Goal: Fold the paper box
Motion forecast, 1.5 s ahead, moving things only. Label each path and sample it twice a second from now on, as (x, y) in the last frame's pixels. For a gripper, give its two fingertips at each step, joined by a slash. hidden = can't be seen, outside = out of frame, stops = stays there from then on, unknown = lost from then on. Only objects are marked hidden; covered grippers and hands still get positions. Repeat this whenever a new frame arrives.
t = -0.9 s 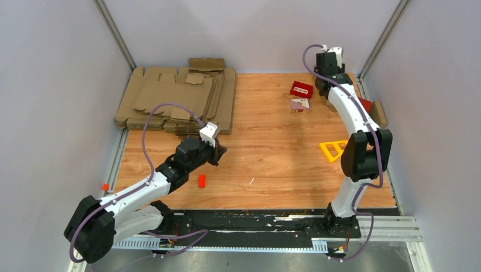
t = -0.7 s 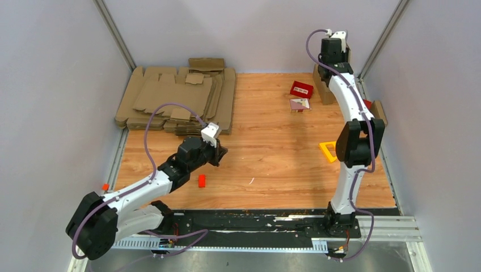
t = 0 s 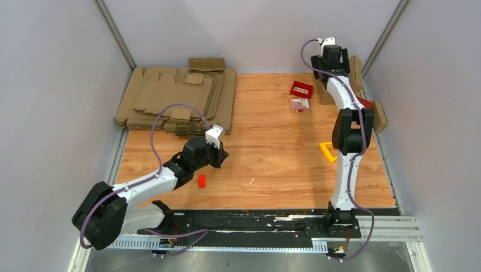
small folded cardboard box: (352, 72) (373, 83) stops
robot's left gripper: (228, 154)/(228, 154) (228, 153)/(228, 153) (218, 145)/(234, 153) (196, 145)/(215, 149)
robot's right gripper: (325, 72)/(346, 68) (316, 59)/(338, 60) (301, 115)/(320, 118) (305, 133)/(323, 138)

